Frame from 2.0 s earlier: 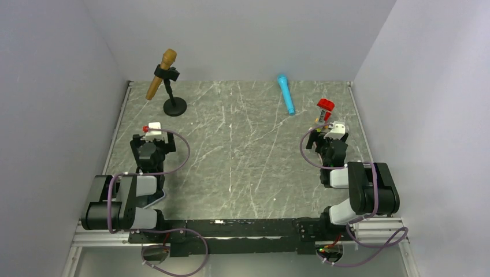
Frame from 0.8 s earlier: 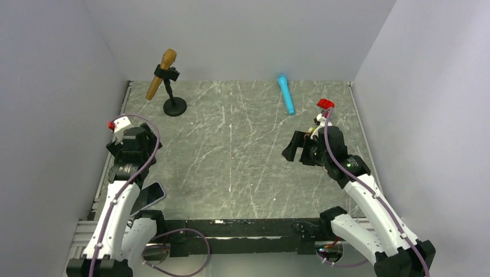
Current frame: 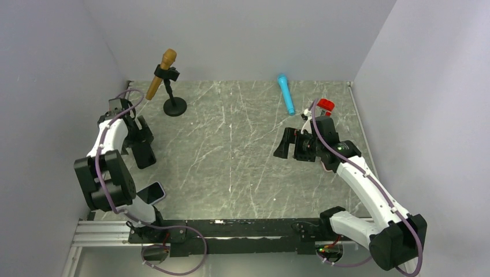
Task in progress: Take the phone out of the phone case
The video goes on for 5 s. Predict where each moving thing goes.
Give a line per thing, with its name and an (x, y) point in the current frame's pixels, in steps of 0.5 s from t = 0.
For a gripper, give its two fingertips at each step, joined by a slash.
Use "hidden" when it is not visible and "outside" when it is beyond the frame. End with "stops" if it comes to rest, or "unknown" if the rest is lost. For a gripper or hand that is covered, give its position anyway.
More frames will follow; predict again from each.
black smartphone: (142, 154) (142, 154) (142, 155) (156, 159) (172, 164) (198, 161) (222, 160) (233, 148) (240, 130) stops
black phone case: (142, 154) (142, 154) (142, 155) (156, 159) (172, 164) (198, 161) (222, 160) (233, 148) (240, 130) stops
robot's left gripper: (129, 153)/(149, 143) (132, 155)/(152, 146) (134, 157)/(150, 150) (136, 161)/(151, 153) (164, 164)/(179, 156) (200, 168)/(212, 156) (221, 163)/(233, 151) (217, 150)/(232, 137) (225, 134)/(232, 126) (237, 122)/(238, 120) (240, 123)/(240, 123)
robot's right gripper: (275, 153)/(294, 156) (276, 153)/(295, 156) (276, 153)/(295, 155) (276, 153)/(296, 156) (274, 160)/(293, 165) (242, 171)/(258, 170) (228, 171)/(238, 168) (239, 163)/(240, 162) (245, 146)/(246, 146) (243, 146)/(243, 146) (245, 152)/(248, 148)

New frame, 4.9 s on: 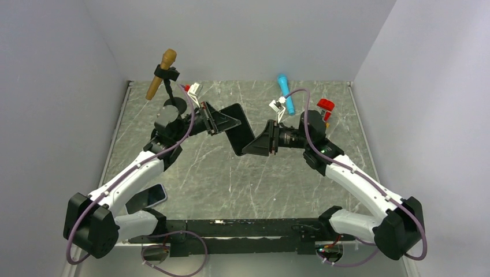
black smartphone: (238, 129) (240, 137) (239, 138) (237, 134) (234, 130) (240, 116) (240, 110) stops
black phone case: (238, 129) (240, 137) (239, 138) (237, 134) (234, 130) (240, 116) (240, 110) stops
robot's left gripper: (240, 122)/(240, 122) (243, 131)/(243, 130) (242, 132)/(242, 132) (240, 128)/(240, 127) (244, 121)/(244, 120) (245, 106)/(245, 105) (244, 97)/(244, 96) (246, 98)/(245, 97) (245, 97)/(244, 96) (245, 101)/(244, 98) (244, 105)/(243, 103)
robot's right gripper: (243, 149)/(245, 147) (250, 161)/(250, 159) (249, 163)/(249, 161) (245, 160)/(245, 158) (241, 156)/(240, 153) (251, 136)/(254, 135) (251, 134)/(261, 131) (238, 141)/(246, 135) (233, 133)/(238, 130) (231, 133)/(234, 131) (256, 122)/(256, 121)

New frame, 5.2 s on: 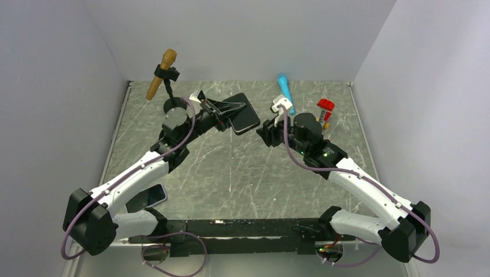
black smartphone: (241, 114) (232, 111) (233, 114) (231, 116) (230, 119) (233, 121) (234, 121) (236, 118) (235, 116) stops
black phone case: (241, 114) (232, 111) (233, 114) (231, 116) (230, 119) (233, 121) (234, 121) (236, 118) (235, 116) stops
robot's left gripper: (245, 106)/(244, 104) (238, 104)/(238, 103) (239, 107)/(239, 106) (238, 111)/(238, 110) (242, 116)/(241, 114) (240, 116)/(239, 115) (240, 114)/(240, 112) (243, 111)/(243, 109) (242, 109)/(242, 108) stops
robot's right gripper: (257, 130)/(264, 124) (253, 142)/(261, 138) (246, 134)/(247, 132) (241, 142)/(241, 141) (233, 139)/(233, 139) (242, 139)/(246, 134) (256, 133)/(258, 133) (248, 131)/(250, 133) stops

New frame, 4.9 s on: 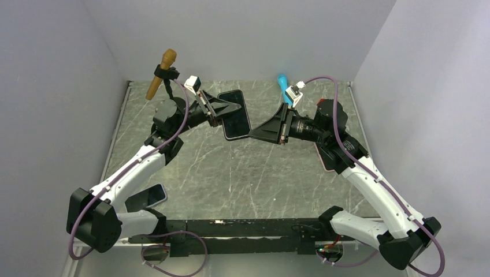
black smartphone: (234, 115) (234, 115) (236, 117) (236, 115) (238, 110) (240, 104) (240, 102) (240, 103) (238, 103) (239, 105) (240, 126)
black phone case: (234, 115) (234, 115) (236, 117) (236, 115) (238, 110) (240, 104) (240, 103) (240, 103) (238, 106) (238, 104) (228, 105)
robot's left gripper: (241, 107)/(241, 106) (242, 108)/(242, 107) (246, 112)/(246, 111) (243, 111)/(243, 109) (227, 130)/(231, 123) (227, 132)/(230, 130) (230, 131)/(232, 128) (232, 128)/(233, 126) (234, 125)/(235, 123) (237, 116)/(237, 116) (225, 116)/(225, 116)
robot's right gripper: (250, 132)/(251, 133) (248, 132)/(249, 134) (244, 134)/(247, 137) (238, 132)/(238, 132) (241, 123)/(242, 124) (244, 117)/(244, 117) (244, 115)/(244, 116) (243, 117)/(243, 117) (241, 119)/(241, 119) (241, 117)/(241, 118) (242, 140)/(242, 140)

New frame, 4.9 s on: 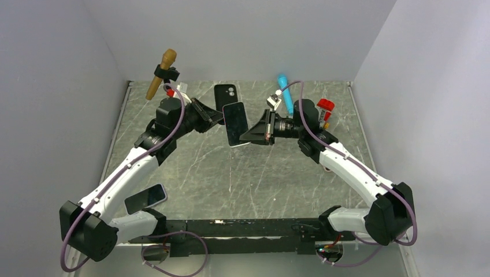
black smartphone: (237, 124) (267, 137) (291, 140) (295, 139) (283, 139) (269, 144) (263, 149) (257, 153) stops
black phone case: (227, 104) (238, 110) (255, 100) (258, 103) stops
robot's left gripper: (225, 116)/(225, 115) (235, 119)/(236, 118) (254, 106)/(255, 106) (255, 109)/(257, 107) (239, 116)/(250, 105) (202, 154)/(217, 147) (185, 164)/(202, 157) (177, 157)/(196, 150) (174, 157)/(194, 148) (151, 179)/(167, 160) (147, 199)/(154, 176)
robot's right gripper: (241, 138)/(241, 138) (269, 150)/(269, 150) (292, 156)/(292, 156) (295, 155)/(296, 155) (285, 155)/(286, 155) (262, 155)/(263, 155) (257, 159)/(258, 159) (258, 163)/(260, 164) (258, 161)/(267, 164) (263, 160)/(282, 164) (263, 160)/(282, 162)

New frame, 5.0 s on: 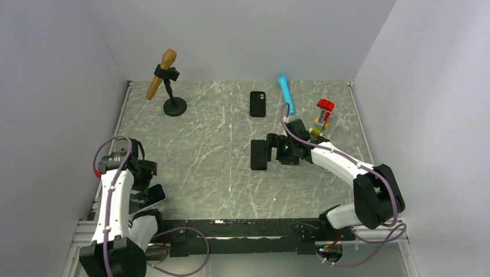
phone in lavender case: (145, 199) (145, 199) (146, 198) (146, 197) (152, 190) (169, 172) (193, 160) (217, 157) (227, 156) (244, 158) (251, 163)
robot's left gripper: (147, 199)/(154, 176) (149, 208)/(150, 186) (147, 211)/(145, 189) (145, 208)/(143, 189) (145, 206)/(146, 188) (158, 186)/(166, 170) (187, 163)/(198, 151) (215, 157)/(222, 141) (228, 161)/(236, 144) (224, 159)/(235, 139) (204, 143)/(221, 140)
robot's right gripper: (263, 160)/(282, 162) (263, 159)/(282, 161) (264, 161)/(282, 163) (265, 161)/(284, 163) (267, 162)/(286, 165) (264, 166)/(283, 170) (258, 167)/(275, 169) (240, 161)/(255, 156) (233, 156)/(244, 154) (242, 161)/(244, 161) (259, 168)/(260, 168)

